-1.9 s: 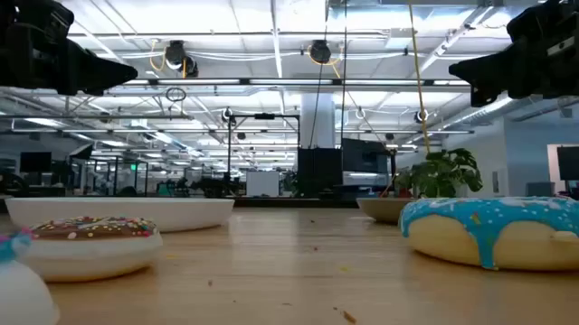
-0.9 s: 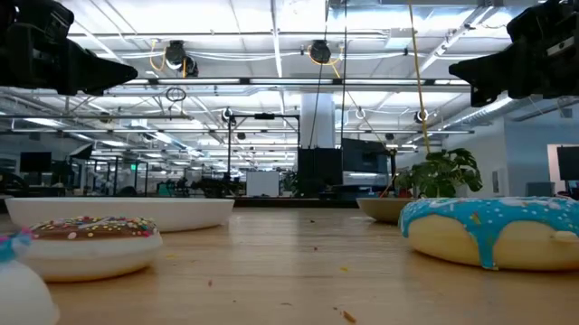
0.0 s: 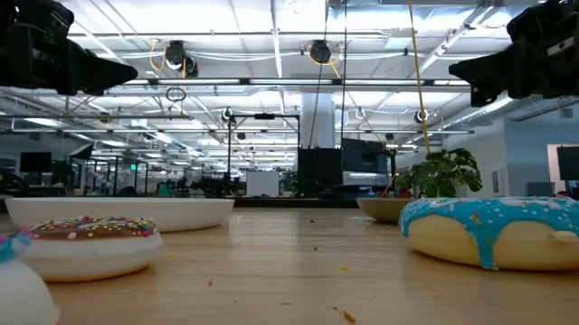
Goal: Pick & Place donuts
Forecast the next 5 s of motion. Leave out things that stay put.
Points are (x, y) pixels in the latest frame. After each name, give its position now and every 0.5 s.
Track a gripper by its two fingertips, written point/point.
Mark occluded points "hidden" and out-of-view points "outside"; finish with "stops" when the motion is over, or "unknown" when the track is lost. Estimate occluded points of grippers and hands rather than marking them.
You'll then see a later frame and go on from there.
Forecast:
robot's left gripper: (138, 70)/(135, 68) (138, 70)/(135, 68) (138, 70)/(135, 68) (138, 70)/(135, 68) (138, 70)/(135, 68) (138, 70)/(135, 68) (136, 64)/(133, 61) (115, 19)/(107, 13) outside outside outside
robot's right gripper: (454, 71)/(454, 71) (454, 71)/(454, 71) (454, 71)/(454, 71) (454, 71)/(454, 71) (454, 71)/(454, 71) (454, 71)/(454, 71) (454, 71)/(454, 71) (454, 71)/(454, 71) (453, 57)/(453, 57) (453, 58)/(453, 58) (452, 65)/(452, 65)

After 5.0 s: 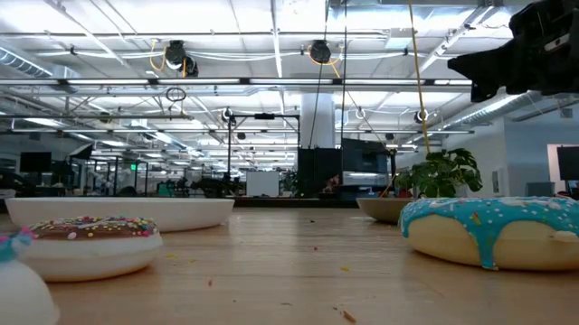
robot's right gripper: (452, 65)/(452, 65) (453, 52)/(453, 52) (453, 51)/(453, 51) (453, 53)/(453, 53) stops

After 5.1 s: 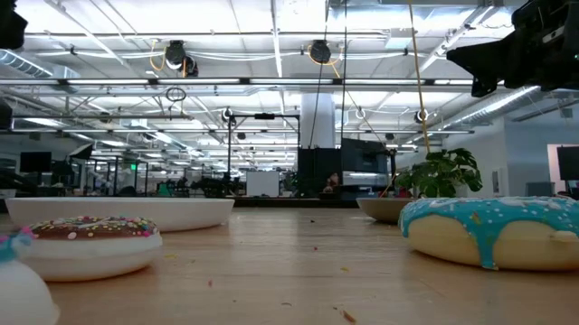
small red-topped donut: hidden hidden hidden hidden (5, 7) (55, 34) (103, 65) (127, 85) (149, 108) (163, 141) (185, 178)
robot's left gripper: outside outside outside outside outside (64, 55)/(38, 21) (142, 95)/(132, 77) (157, 109)/(150, 94) (158, 120)/(151, 106) (168, 156)/(156, 151) (193, 188)/(181, 189)

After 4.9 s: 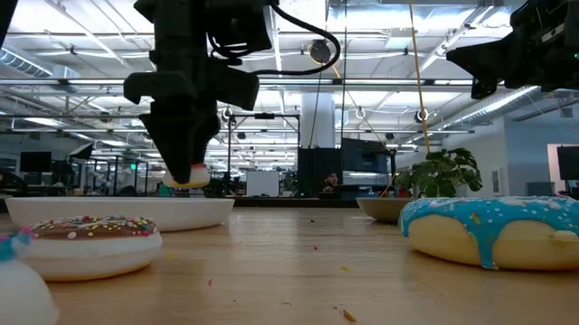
small red-topped donut: (185, 176) (185, 184) (183, 194) (178, 204) (173, 206) stops
wide white dish: (119, 214) (119, 214) (117, 214) (113, 215) (109, 215) stops
robot's left gripper: (195, 186)/(182, 186) (196, 196)/(182, 197) (187, 217)/(171, 221) (191, 216)/(167, 223) (207, 185)/(172, 190) (157, 86)/(134, 79) outside outside outside (87, 7)/outside (36, 4)/outside
robot's right gripper: (451, 57)/(451, 57) (451, 57)/(451, 57) (451, 58)/(451, 58) (450, 59)/(450, 59) (450, 59)/(450, 59) (450, 58)/(450, 58) (450, 56)/(450, 56) (450, 52)/(450, 52) (451, 45)/(451, 45) (451, 47)/(451, 47) (451, 51)/(451, 51)

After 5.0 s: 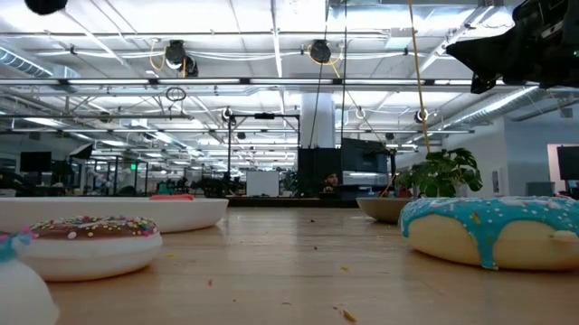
small white-frosted donut: hidden hidden hidden hidden hidden hidden (0, 162) hidden hidden hidden (119, 105)
robot's left gripper: (36, 4)/outside (8, 125)/outside outside outside (5, 266)/outside outside (11, 46)/outside outside outside outside (143, 77)/(129, 66)

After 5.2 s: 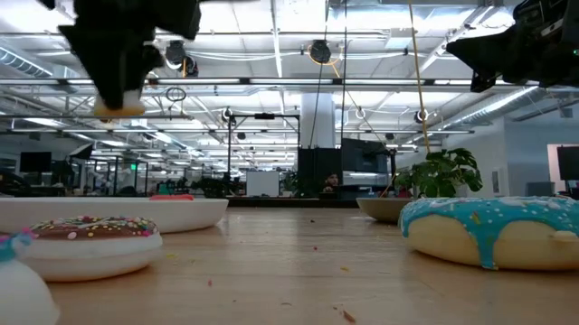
small white-frosted donut: (119, 105) (105, 149) (100, 177) (92, 193) (90, 196) (96, 205) stops
robot's left gripper: (131, 121)/(115, 114) (112, 158)/(95, 153) (118, 185)/(103, 184) (101, 207)/(86, 210) (103, 207)/(83, 210) (106, 212)/(77, 219) (123, 149)/(97, 139) (116, 52)/(108, 43) (119, 25)/(119, 24) (118, 2)/(118, 2) outside

